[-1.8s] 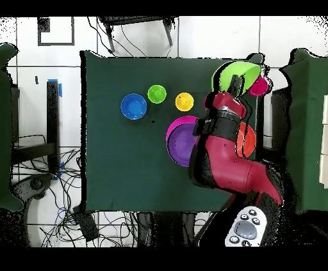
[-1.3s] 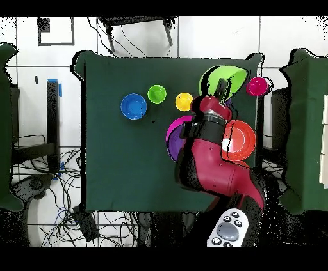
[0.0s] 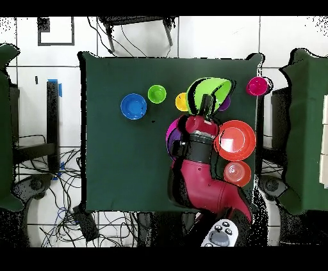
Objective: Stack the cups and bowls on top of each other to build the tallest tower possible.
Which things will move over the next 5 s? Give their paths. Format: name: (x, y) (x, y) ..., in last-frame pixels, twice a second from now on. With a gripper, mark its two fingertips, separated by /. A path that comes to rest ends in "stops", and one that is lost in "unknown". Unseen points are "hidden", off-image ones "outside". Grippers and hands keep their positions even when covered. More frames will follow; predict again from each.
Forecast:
green bowl: (209, 96) (201, 99) (192, 103) (186, 109) (183, 112) (177, 119) (170, 128) (167, 136) (164, 145) (168, 152) (170, 153)
black robot gripper: (206, 95)/(205, 98) (198, 97)/(198, 100) (189, 101)/(189, 104) (183, 106)/(183, 109) (182, 111)/(182, 114) (177, 118)/(177, 121) (171, 127)/(172, 130) (168, 134)/(169, 137) (165, 144)/(166, 147) (169, 148)/(170, 151) (172, 148)/(173, 151)

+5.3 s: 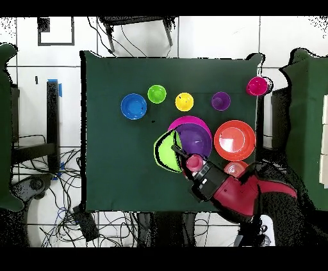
green bowl: (170, 152) (171, 147) (174, 143) (174, 146) (170, 156) (166, 168) (170, 175) (174, 182) (177, 185) (179, 186) (179, 189)
black robot gripper: (173, 146)/(174, 149) (175, 143)/(176, 146) (180, 140)/(181, 143) (180, 142)/(181, 145) (175, 151)/(176, 154) (171, 164)/(173, 166) (174, 171)/(176, 174) (179, 177)/(181, 179) (182, 180)/(183, 183) (184, 182)/(185, 185) (184, 186)/(186, 189)

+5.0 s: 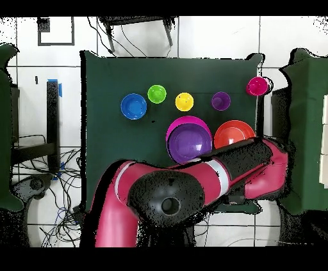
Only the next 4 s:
green bowl: (179, 189) (180, 193) (185, 198) (191, 197) (193, 197) (193, 197) (192, 195) (184, 192) (174, 189)
black robot gripper: (184, 186)/(186, 189) (185, 191)/(187, 193) (190, 196)/(192, 198) (197, 195)/(198, 198) (198, 195)/(199, 198) (198, 194)/(199, 197) (197, 193)/(198, 196) (190, 190)/(191, 193) (179, 187)/(181, 190)

